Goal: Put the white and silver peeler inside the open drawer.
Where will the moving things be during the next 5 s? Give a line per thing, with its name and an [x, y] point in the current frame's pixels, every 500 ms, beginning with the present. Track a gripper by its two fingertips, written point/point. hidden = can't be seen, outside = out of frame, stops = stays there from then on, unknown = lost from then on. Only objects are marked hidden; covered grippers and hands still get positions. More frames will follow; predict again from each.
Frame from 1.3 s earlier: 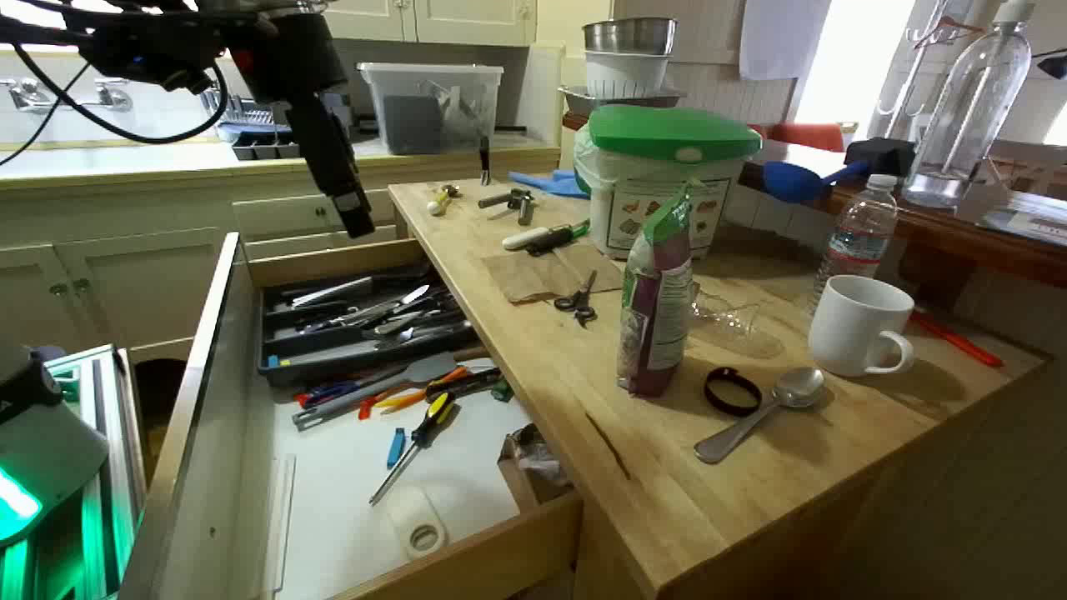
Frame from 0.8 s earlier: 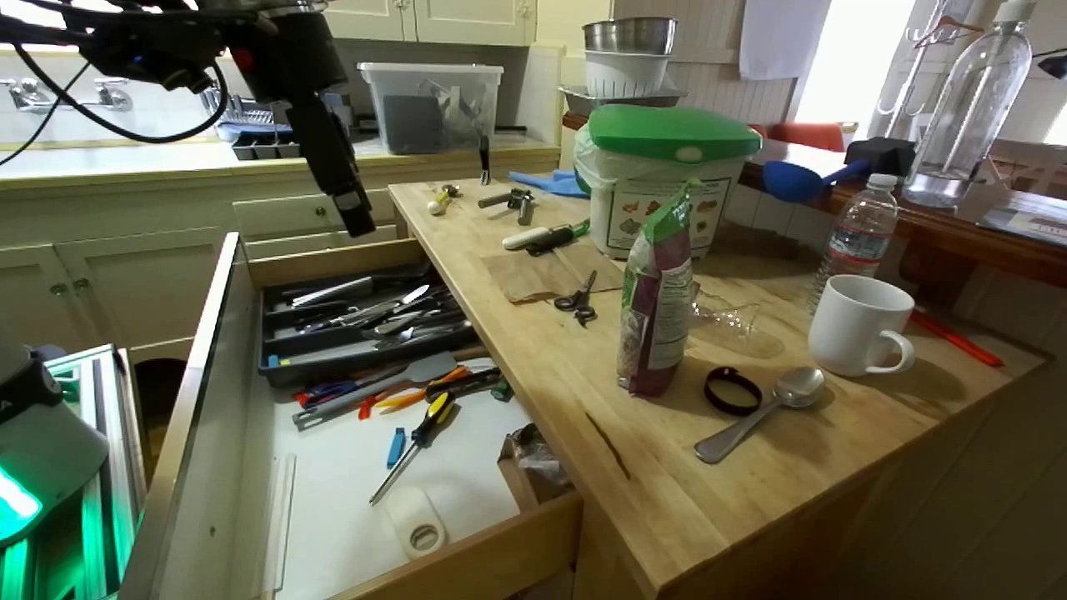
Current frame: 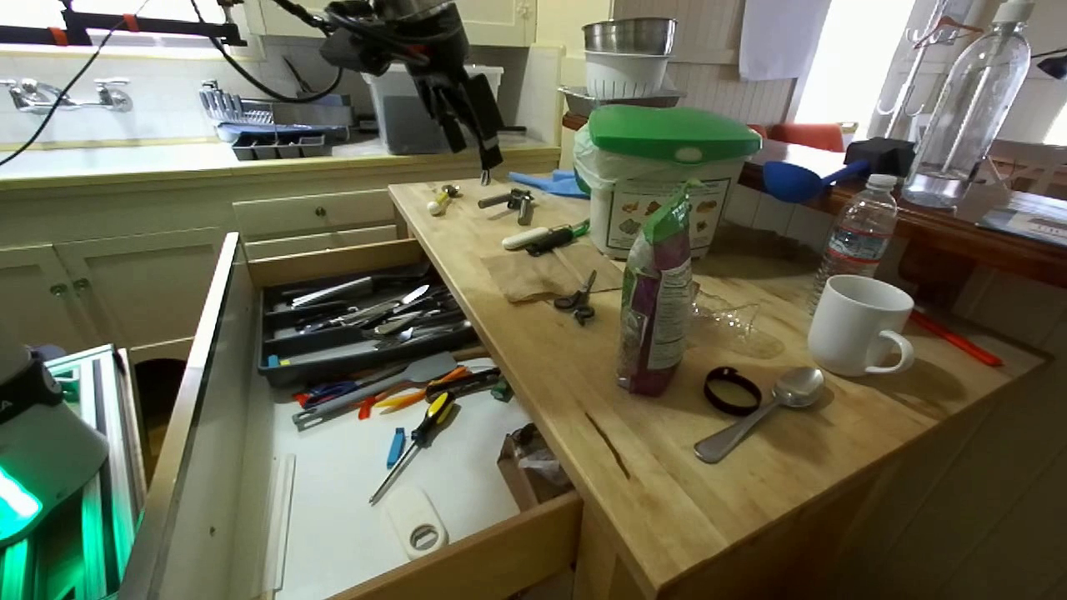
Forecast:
white and silver peeler: [535, 235] [535, 235] [535, 235] [535, 235] [535, 235] [535, 235] [535, 235] [532, 232] [529, 229] [495, 213] [447, 206]
gripper: [495, 166]/[461, 153] [521, 167]/[488, 154] [534, 191]/[501, 179] [535, 216]/[503, 203] [534, 222]/[503, 209] [528, 221]/[500, 204] [534, 231]/[506, 213] [533, 245]/[510, 229] [532, 239]/[521, 231] [498, 212]/[489, 204] [443, 211]/[438, 198]

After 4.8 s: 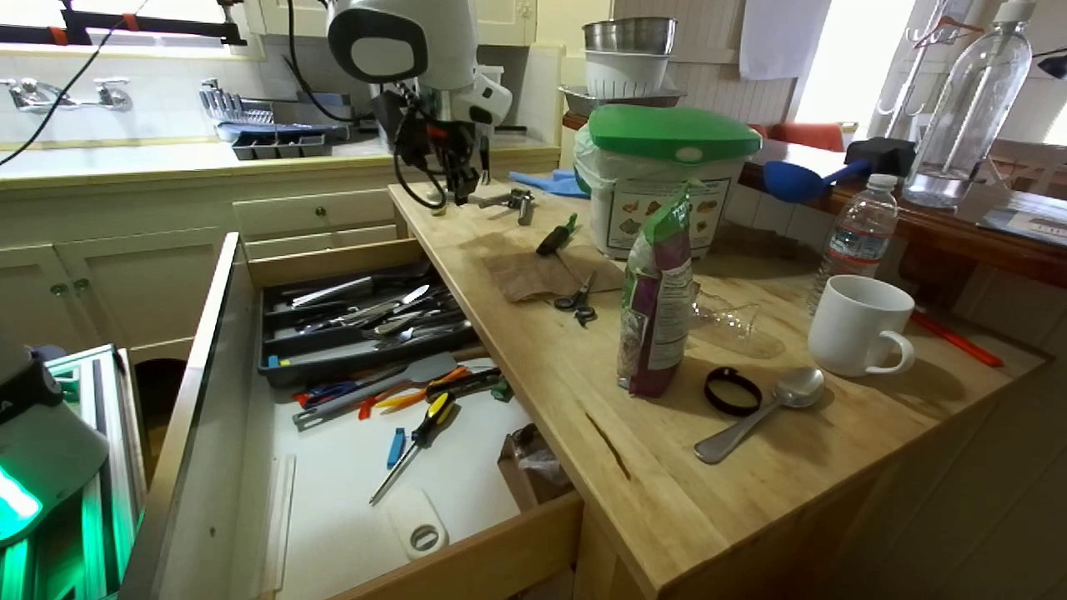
white and silver peeler: [467, 200] [418, 214] [376, 220] [336, 226] [325, 244] [311, 291] [326, 327] [338, 341] [338, 340] [333, 352] [333, 352]
gripper: [462, 205]/[455, 194] [414, 222]/[410, 208] [345, 228]/[342, 212] [341, 240]/[339, 223] [324, 253]/[321, 237] [308, 302]/[308, 286] [325, 336]/[323, 322] [337, 349]/[335, 337] [335, 344]/[332, 332] [315, 362]/[314, 349] [312, 365]/[313, 353]

